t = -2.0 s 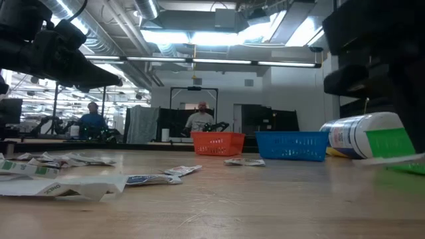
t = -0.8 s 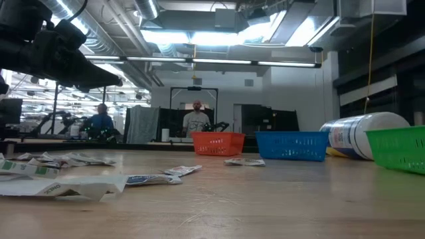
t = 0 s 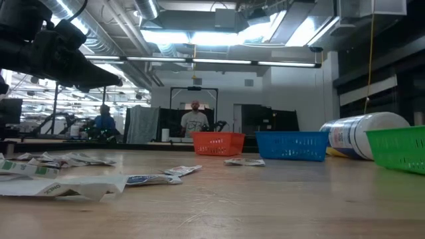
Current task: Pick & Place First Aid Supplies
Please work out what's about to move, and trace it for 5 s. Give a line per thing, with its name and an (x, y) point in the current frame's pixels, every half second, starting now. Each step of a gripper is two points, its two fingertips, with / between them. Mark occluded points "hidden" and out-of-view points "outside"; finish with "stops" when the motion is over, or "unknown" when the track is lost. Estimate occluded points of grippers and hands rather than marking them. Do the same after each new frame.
small white sachet: (244, 162) (244, 162) (244, 162) (244, 162) (244, 162) (244, 162) (245, 162) (246, 161) (255, 141) hidden hidden
robot's right gripper: outside outside outside/(421, 72) (283, 92)/(277, 95) (254, 130)/(250, 126) (236, 151)/(232, 145) (230, 165)/(228, 160) (229, 163)/(229, 163) (250, 133)/(250, 133) (383, 70)/(381, 70) outside

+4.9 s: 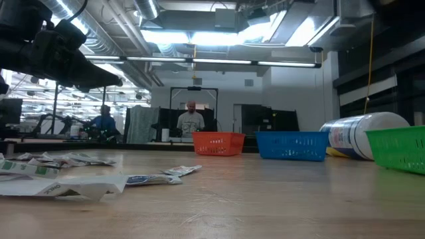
robot's right gripper: outside outside outside outside outside outside (347, 76)/(329, 84) (211, 75)/(205, 73) (129, 83)/(127, 79) (76, 89)/(72, 79) (64, 130)/(56, 119)

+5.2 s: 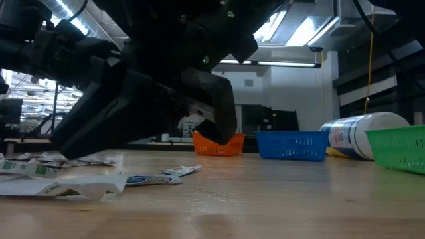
green and white bandage packet: (25, 169) (24, 169) (21, 169) (17, 165) (45, 163) (91, 149) (166, 136) (225, 127) (258, 119) (284, 114) hidden
long white bandage packet: (60, 187) (57, 187) (54, 186) (58, 183) (81, 179) stops
blue and white sachet: (151, 179) (151, 179) (151, 179) (151, 179) (161, 178) stops
white foil sachet: (9, 179) (9, 179) (9, 179) (9, 179) (35, 177) stops
robot's right gripper: (54, 143)/(46, 131) (44, 155)/(35, 142) outside (17, 167)/(16, 166) (59, 163)/(58, 163) (88, 124)/(88, 124) (178, 126)/(178, 126) (242, 113)/(242, 113) (277, 104)/(277, 103) (292, 116)/(292, 116) (295, 120)/(294, 119)

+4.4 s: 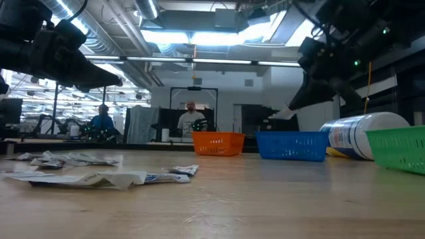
long white bandage packet: (82, 179) (82, 179) (82, 179) (82, 179) (82, 179) (82, 179) (82, 179) (82, 179) (82, 179) (86, 172) (94, 155)
robot's right gripper: (290, 111)/(290, 111) (293, 118)/(293, 118) (295, 122)/(294, 118) (262, 99)/(261, 94) (223, 114)/(214, 109) (170, 126)/(157, 116) (168, 117)/(149, 107) (137, 91)/(121, 83) (96, 130)/(84, 121) (98, 175)/(90, 166) (107, 180)/(106, 180)

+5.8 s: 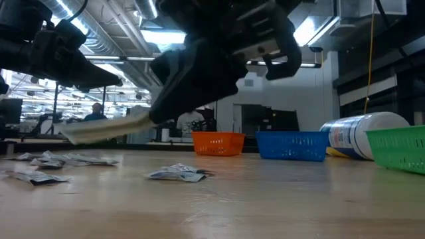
long white bandage packet: (108, 128) (147, 105) (187, 82) (225, 72) (260, 81) (274, 98) (284, 115) (291, 123) hidden hidden hidden
robot's right gripper: (143, 117)/(143, 117) (148, 119)/(147, 119) (189, 68)/(189, 68) (248, 64)/(248, 64) (277, 79)/(277, 79) (284, 95)/(284, 95) (294, 112)/(294, 112) (303, 119)/(303, 120) (284, 103)/(287, 106) (269, 78)/(269, 84) (258, 65)/(255, 70)

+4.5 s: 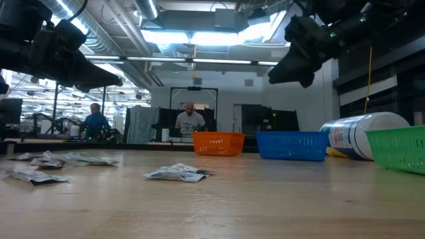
blue and white sachet: (175, 175) (175, 175) (175, 175) (175, 175) (175, 174) (180, 172) (190, 170) (203, 128) (246, 93) (298, 84) (351, 81)
robot's right gripper: (269, 78)/(269, 84) (258, 65)/(255, 70) (247, 65)/(237, 63) (190, 104)/(178, 96) (155, 167)/(145, 157) (171, 178)/(166, 172) (174, 174)/(174, 173) (190, 117)/(190, 117) (237, 94)/(237, 94) (288, 47)/(288, 47) (345, 83)/(345, 83)

